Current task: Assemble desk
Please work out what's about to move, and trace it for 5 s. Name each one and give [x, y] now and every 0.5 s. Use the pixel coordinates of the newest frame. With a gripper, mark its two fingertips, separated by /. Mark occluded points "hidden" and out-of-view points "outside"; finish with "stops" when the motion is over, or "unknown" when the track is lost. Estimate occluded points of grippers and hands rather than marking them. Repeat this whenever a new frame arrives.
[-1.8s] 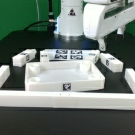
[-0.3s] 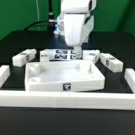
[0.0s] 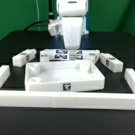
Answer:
white square tabletop: [64, 76] [64, 76] [64, 76] [64, 76] [61, 76] [58, 75] [61, 76] [71, 79] [83, 81] [91, 83] [92, 83]
white table leg: [45, 58] [45, 58] [45, 58] [45, 58] [44, 56] [44, 53] [44, 52] stops
gripper: [73, 57]/[74, 51] [73, 61]/[71, 55] [73, 64]/[69, 58] [69, 70]/[67, 62] [70, 67]/[70, 64] [70, 66]/[70, 66] [70, 66]/[70, 66] [80, 70]/[80, 69] [95, 72]/[94, 72] [101, 75]/[101, 74] [101, 75]/[100, 74]

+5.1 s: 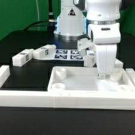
gripper: [101, 75]/[100, 73] [102, 76]/[99, 67] [103, 61]/[103, 54] [102, 60]/[102, 53] [102, 59]/[109, 53] [99, 59]/[112, 54] [109, 57]/[129, 54] [110, 57]/[129, 54] [110, 56]/[129, 53] [103, 55]/[121, 53] [103, 59]/[121, 56]

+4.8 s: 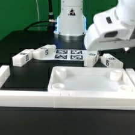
white table leg: [112, 62] hidden hidden hidden hidden hidden hidden [121, 48] [124, 51] [128, 37] [131, 41]
gripper: [102, 55]/[120, 53] [106, 61]/[124, 58] [106, 63]/[124, 61] [110, 64]/[121, 63] [113, 64]/[121, 63] [116, 51]/[125, 50] [116, 51]/[125, 50] [118, 41]/[128, 39] [120, 44]/[131, 42] [127, 20]/outside [128, 29]/outside

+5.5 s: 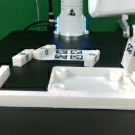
white square tabletop: [92, 83] [92, 83] [92, 83] [92, 83] [92, 83] [93, 82] stops
white table leg: [133, 50] [134, 54] [134, 58] [131, 62] [130, 64] [131, 66] stops
gripper: [131, 36]/outside [131, 42]/outside [132, 43]/outside [130, 47]/outside [128, 50]/outside [129, 53]/outside [128, 53]/outside [122, 53]/outside [122, 42]/outside [122, 42]/outside [120, 45]/outside

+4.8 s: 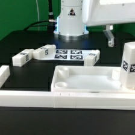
white square tabletop: [94, 82] [94, 82] [94, 82] [94, 82] [93, 82] [92, 81] [91, 81] [92, 81] [93, 79] stops
white table leg: [130, 67] [130, 67] [130, 67] [131, 66] [129, 66] [128, 65] [126, 63] [126, 63] [127, 63] [129, 63] [129, 63]
gripper: [118, 44]/outside [119, 44]/outside [122, 51]/outside [125, 52]/outside [129, 51]/outside [122, 50]/outside [121, 48]/[134, 49] [123, 47]/outside [126, 47]/[134, 51] [128, 47]/outside [121, 47]/outside

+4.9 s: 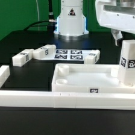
gripper: [122, 46]/outside [119, 48]/outside [118, 50]/outside [119, 53]/outside [124, 52]/outside [123, 52]/[134, 50] [121, 52]/[134, 52] [121, 51]/[134, 52] [124, 52]/[134, 54] [127, 51]/outside [123, 50]/outside

